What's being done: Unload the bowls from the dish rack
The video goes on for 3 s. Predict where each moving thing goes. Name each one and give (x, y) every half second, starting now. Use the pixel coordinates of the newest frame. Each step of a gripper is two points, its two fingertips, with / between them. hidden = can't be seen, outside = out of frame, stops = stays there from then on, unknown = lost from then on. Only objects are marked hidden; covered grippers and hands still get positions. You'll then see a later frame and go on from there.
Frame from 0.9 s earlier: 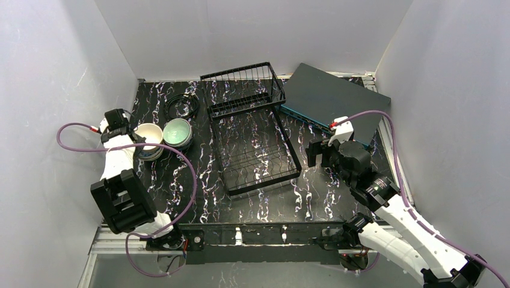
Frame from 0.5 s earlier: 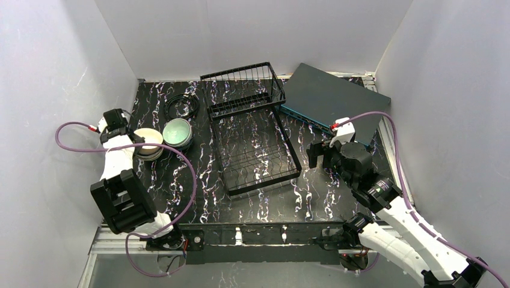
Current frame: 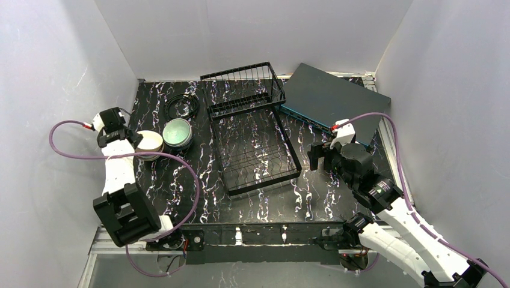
robot's left gripper: (133, 148)/(136, 144) (136, 151)/(136, 151) (139, 153)/(142, 149) (139, 153)/(155, 135) (151, 142)/(176, 134) (137, 163)/(165, 157) (134, 177)/(160, 169)
robot's right gripper: (309, 151)/(333, 145) (309, 153)/(333, 147) (307, 154)/(331, 148) (312, 149)/(337, 145) (330, 142)/(357, 143) (358, 143)/(386, 152) (370, 151)/(397, 162)

